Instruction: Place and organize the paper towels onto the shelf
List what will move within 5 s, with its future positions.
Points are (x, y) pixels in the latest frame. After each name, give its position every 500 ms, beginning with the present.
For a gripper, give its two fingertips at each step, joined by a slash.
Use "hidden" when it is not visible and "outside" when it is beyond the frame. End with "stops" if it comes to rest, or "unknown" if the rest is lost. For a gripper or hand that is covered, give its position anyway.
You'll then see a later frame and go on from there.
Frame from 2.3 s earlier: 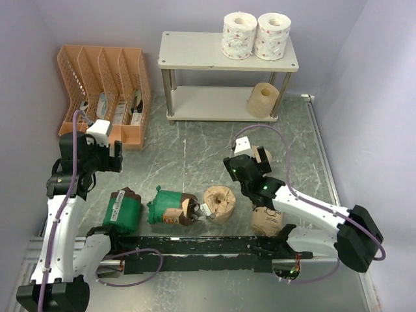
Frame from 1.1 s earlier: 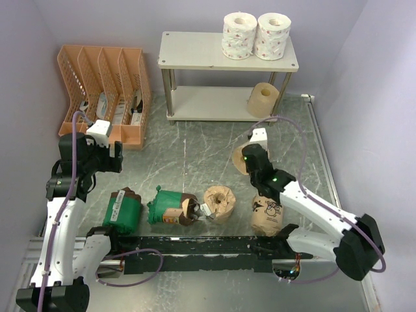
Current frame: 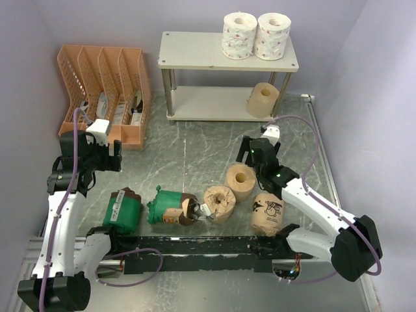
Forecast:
plain tan paper roll: (240, 182) (239, 182) (239, 181) (235, 179) (235, 168) (233, 129) (233, 98) (231, 100) stops
robot's right gripper: (242, 150)/(260, 153) (241, 159)/(258, 161) (242, 167)/(258, 169) (243, 166)/(244, 167) (245, 159)/(246, 159) (244, 118)/(244, 118) (246, 89)/(246, 90) (240, 90)/(255, 100) (222, 129)/(242, 132) (233, 170)/(249, 174) (226, 187)/(240, 190)

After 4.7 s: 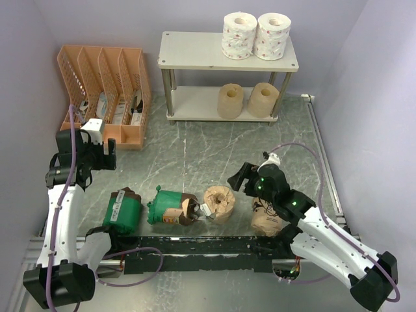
kraft-wrapped roll with white label: (218, 204) (218, 204) (218, 204) (215, 187) (202, 104) (208, 46) (215, 41) (212, 42) stops
robot's left gripper: (91, 156)/(115, 157) (89, 156)/(113, 157) (87, 156)/(112, 157) (87, 156)/(111, 157) (87, 156)/(111, 157) (86, 156)/(111, 157) (87, 156)/(111, 157) (87, 156)/(111, 157) (87, 156)/(111, 157) (90, 155)/(114, 157) (120, 148)/(139, 156)
robot's right gripper: (229, 179)/(244, 183) (224, 188)/(237, 191) (221, 194)/(234, 194) (228, 191)/(228, 191) (215, 103)/(216, 103) (231, 44)/(233, 45) (225, 35)/(227, 36) (223, 31)/(228, 33) (213, 27)/(230, 33) (195, 43)/(223, 44) (219, 49)/(248, 51)

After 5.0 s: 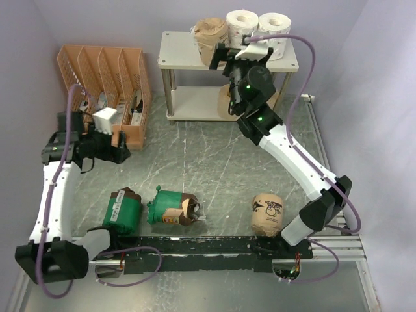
kraft-wrapped roll with cartoon print: (267, 214) (267, 214) (267, 214) (267, 214) (267, 214) (268, 215) (269, 215) (255, 198) (231, 152) (208, 99) (194, 61)
robot's left gripper: (112, 147)/(132, 154) (204, 153)/(209, 172) (246, 182)/(242, 196) (263, 194)/(259, 205) (274, 184)/(271, 198) (272, 204)/(267, 218) (272, 204)/(272, 205) (260, 189)/(260, 190) (235, 149)/(235, 150) (214, 91)/(215, 91) (199, 63)/(199, 64)
robot's right gripper: (219, 43)/(249, 46) (283, 74)/(315, 78) (299, 117)/(324, 117) (293, 125)/(318, 125) (293, 134)/(320, 134) (291, 137)/(319, 136) (294, 139)/(322, 138) (293, 136)/(321, 135) (284, 131)/(313, 129) (268, 123)/(297, 119) (267, 124)/(297, 119)

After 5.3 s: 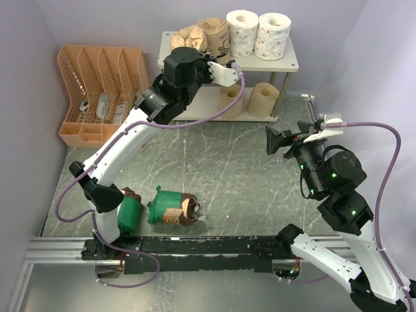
kraft-wrapped roll with cartoon print: (189, 47) (171, 31) (178, 39) (180, 42) stops
green and brown roll with orange label: (173, 207) (173, 207) (173, 207) (173, 207) (173, 207) (173, 207) (173, 207) (171, 207) (172, 200) (185, 161) (198, 122)
robot's left gripper: (196, 50)/(196, 50) (180, 31)/(180, 32) (186, 34)/(186, 34) (179, 20)/(186, 36) (140, 3)/(162, 23) (105, 25)/(134, 43) (91, 96)/(116, 105) (86, 104)/(111, 113) (87, 110)/(110, 117) (86, 110)/(109, 117) (90, 113)/(113, 119)
robot's right gripper: (267, 124)/(297, 119) (266, 123)/(296, 118) (267, 122)/(297, 118) (257, 124)/(285, 119) (219, 186)/(234, 187) (194, 207)/(208, 206) (181, 211)/(196, 206) (174, 210)/(187, 207) (180, 202)/(180, 202) (197, 146)/(199, 145) (217, 112)/(218, 110)

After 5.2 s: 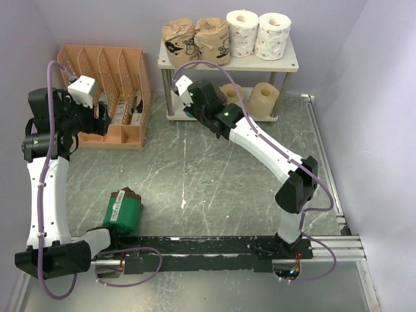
green and brown roll with orange label: (205, 103) (214, 94) (215, 95) (213, 97) (214, 101) (211, 105) stops
robot's left gripper: (88, 112)/(111, 119) (89, 113)/(111, 119) (89, 113)/(111, 119) (89, 112)/(111, 118) (90, 112)/(111, 117) (89, 112)/(111, 117) (90, 107)/(111, 112) (108, 126)/(123, 129) (91, 131)/(111, 132) (98, 143)/(116, 143) (100, 146)/(118, 146)
robot's right gripper: (203, 109)/(204, 108) (209, 98)/(211, 97) (216, 97)/(217, 95) (214, 100)/(215, 98) (215, 105)/(217, 102) (212, 105)/(219, 89) (203, 120)/(215, 102) (174, 152)/(191, 134) (142, 195)/(147, 180) (131, 194)/(131, 180) (126, 206)/(127, 192)

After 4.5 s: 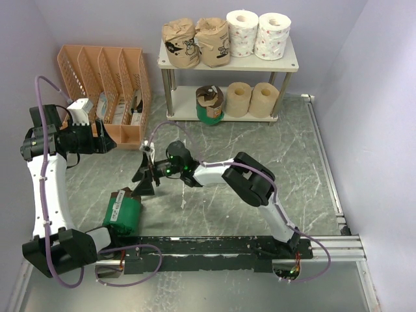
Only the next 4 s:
green and brown roll with white label: (123, 211) (123, 211) (125, 211) (134, 199) (166, 141) (189, 112) (189, 104) (188, 98) (187, 94)
robot's right gripper: (130, 195)/(131, 182) (126, 206)/(127, 192) (127, 204)/(127, 202) (136, 193)/(136, 192) (172, 142)/(173, 141) (186, 114)/(186, 113) (185, 108)/(185, 106) (184, 98)/(185, 96) (187, 104)/(196, 88)

